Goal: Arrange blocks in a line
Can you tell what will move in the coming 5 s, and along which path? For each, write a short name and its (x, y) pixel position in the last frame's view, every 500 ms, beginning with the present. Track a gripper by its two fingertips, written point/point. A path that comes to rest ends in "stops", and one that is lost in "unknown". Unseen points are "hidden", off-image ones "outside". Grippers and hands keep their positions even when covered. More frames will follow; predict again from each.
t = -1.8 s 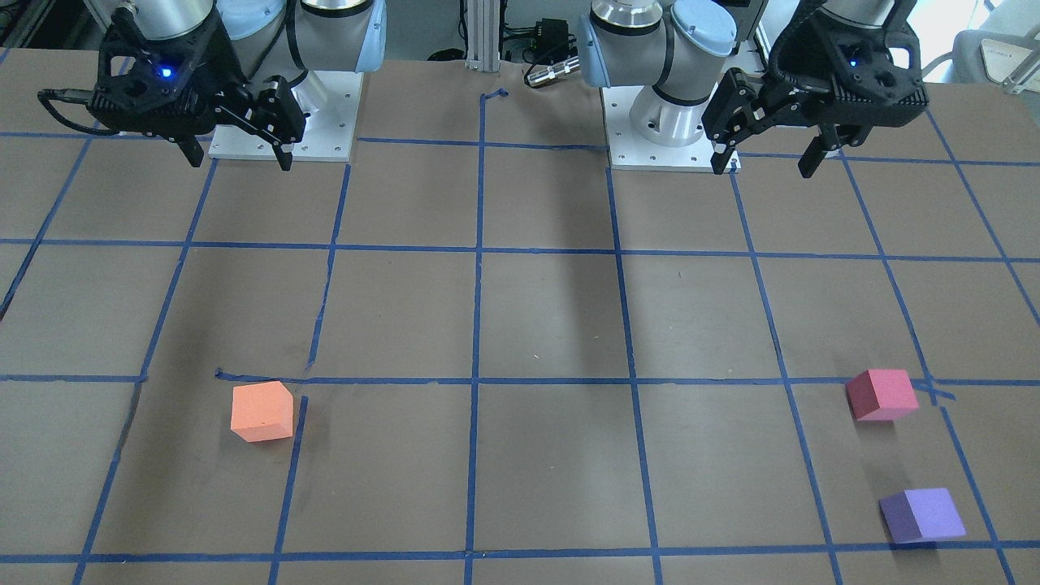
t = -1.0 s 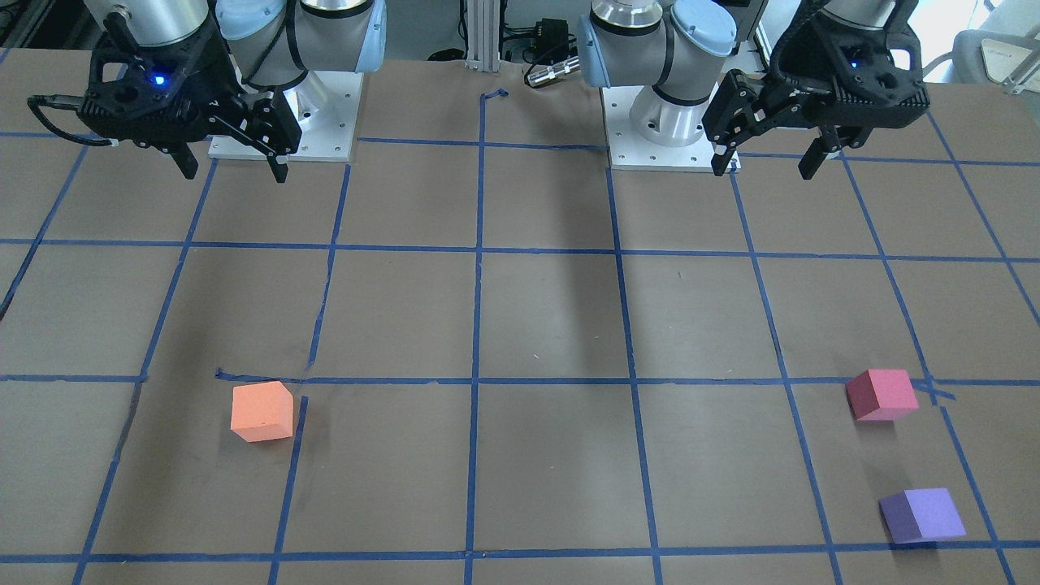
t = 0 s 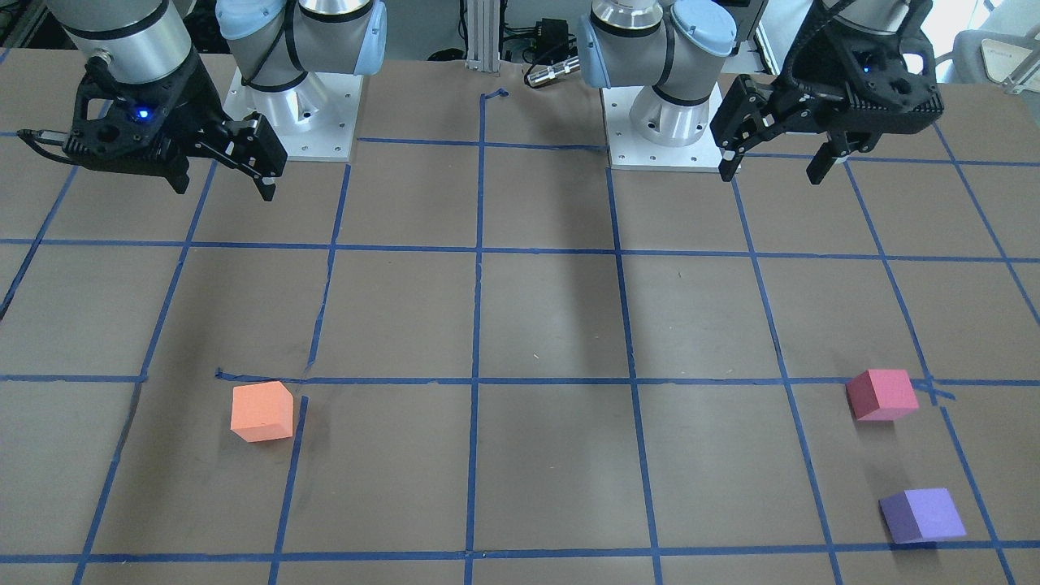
orange block: (262, 411) (262, 411) (262, 411) (262, 411) (262, 411) (279, 413) (332, 419) (386, 425) (438, 426) (480, 418) (491, 411)
robot's right gripper: (267, 196)/(187, 189) (264, 204)/(184, 197) (265, 298)/(185, 298) (273, 398)/(199, 402) (290, 426)/(223, 430) (285, 417)/(226, 420) (279, 428)/(235, 430) (363, 434)/(320, 434) (462, 426)/(424, 424) (502, 422)/(465, 420) (516, 412)/(480, 410)

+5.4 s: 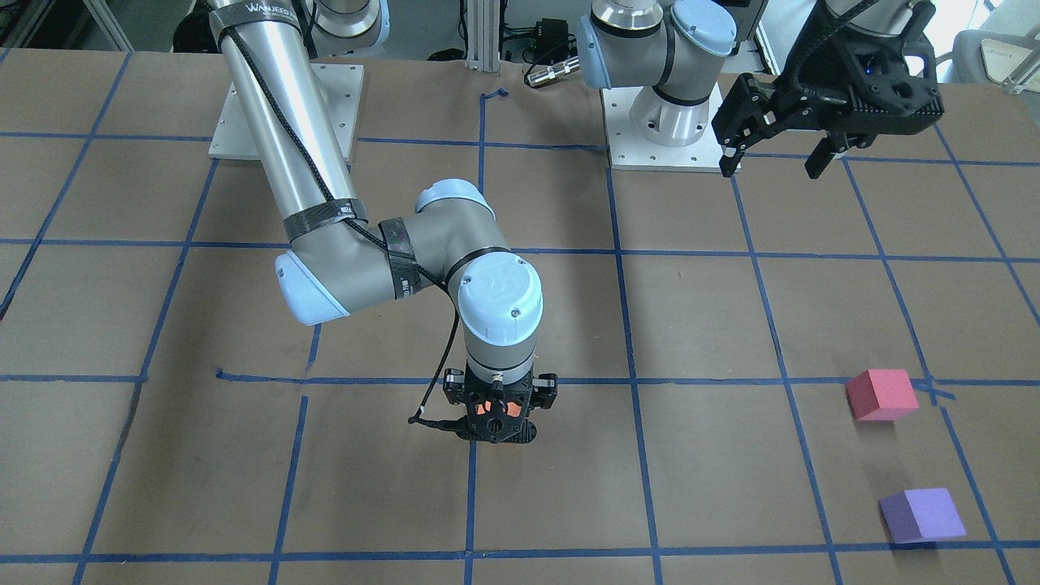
orange block: (499, 406) (499, 406) (499, 406) (499, 406) (499, 406) (499, 406) (499, 406) (499, 407) (526, 414) (618, 423) (711, 433)
robot's left gripper: (805, 175)/(727, 173) (811, 184)/(732, 182) (780, 234)/(701, 229) (696, 302)/(621, 295) (621, 356)/(551, 352) (552, 411)/(486, 407) (534, 415)/(471, 404) (529, 416)/(469, 406) (518, 412)/(474, 405) (522, 410)/(484, 404) (663, 430)/(623, 432)
robot's right gripper: (523, 410)/(477, 407) (532, 406)/(469, 402) (476, 359)/(402, 355) (379, 265)/(296, 264) (336, 241)/(255, 240) (285, 245)/(202, 244) (273, 242)/(187, 239) (270, 245)/(185, 242) (273, 245)/(188, 242) (287, 240)/(203, 239) (295, 240)/(213, 241)

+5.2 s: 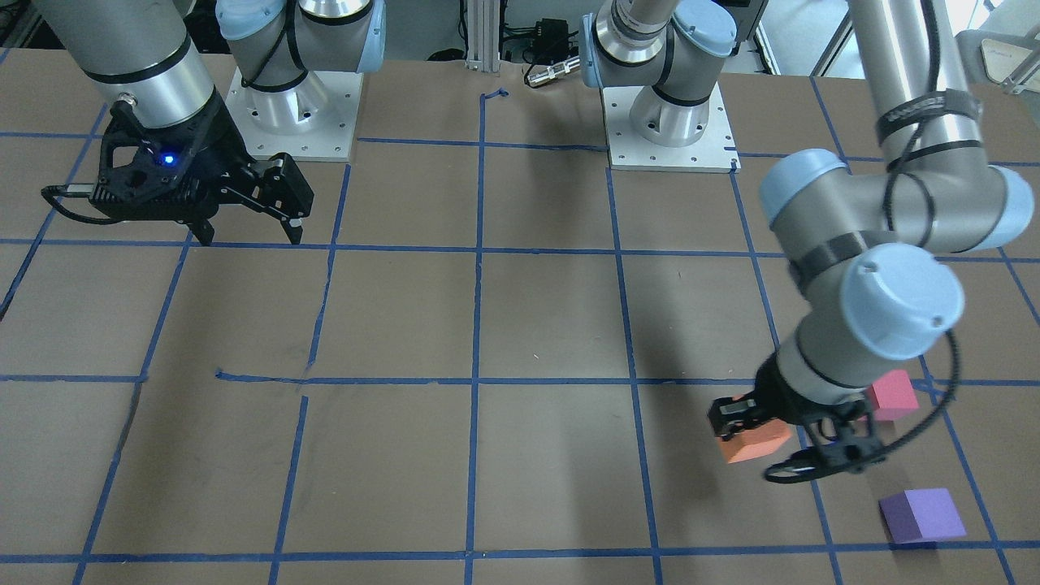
orange block: (754, 437) (825, 438) (896, 440) (926, 444) (918, 452) (911, 454) (905, 453) (900, 452) stops
robot's left gripper: (753, 426)/(714, 434) (905, 413)/(869, 420) (938, 431)/(902, 432) (941, 445)/(906, 445) (929, 453)/(895, 454) (918, 457)/(884, 457) (909, 454)/(877, 455) (908, 454)/(876, 455) (914, 457)/(873, 458) (925, 451)/(870, 453) (934, 401)/(873, 400)
robot's right gripper: (295, 239)/(214, 240) (296, 237)/(214, 238) (293, 235)/(211, 236) (282, 236)/(198, 235) (280, 236)/(196, 234) (280, 235)/(196, 234) (280, 234)/(196, 233) (279, 217)/(193, 216) (281, 194)/(196, 192) (280, 191)/(195, 190) (282, 168)/(198, 166)

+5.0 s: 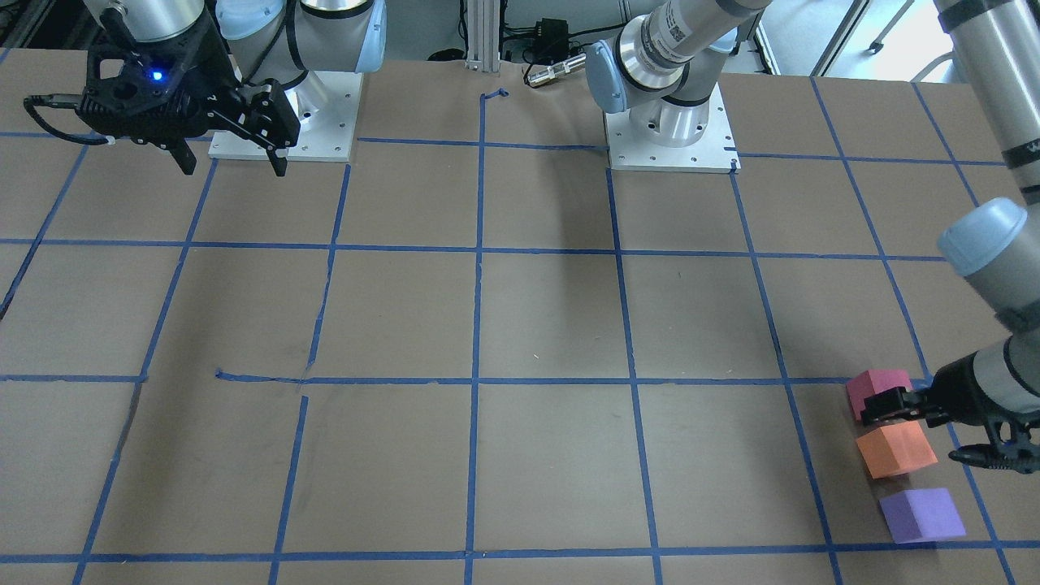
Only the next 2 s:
robot's left gripper: (930, 408)/(870, 407) (931, 309)/(860, 305) (826, 254)/(749, 246) (740, 209)/(659, 202) (739, 177)/(657, 168)

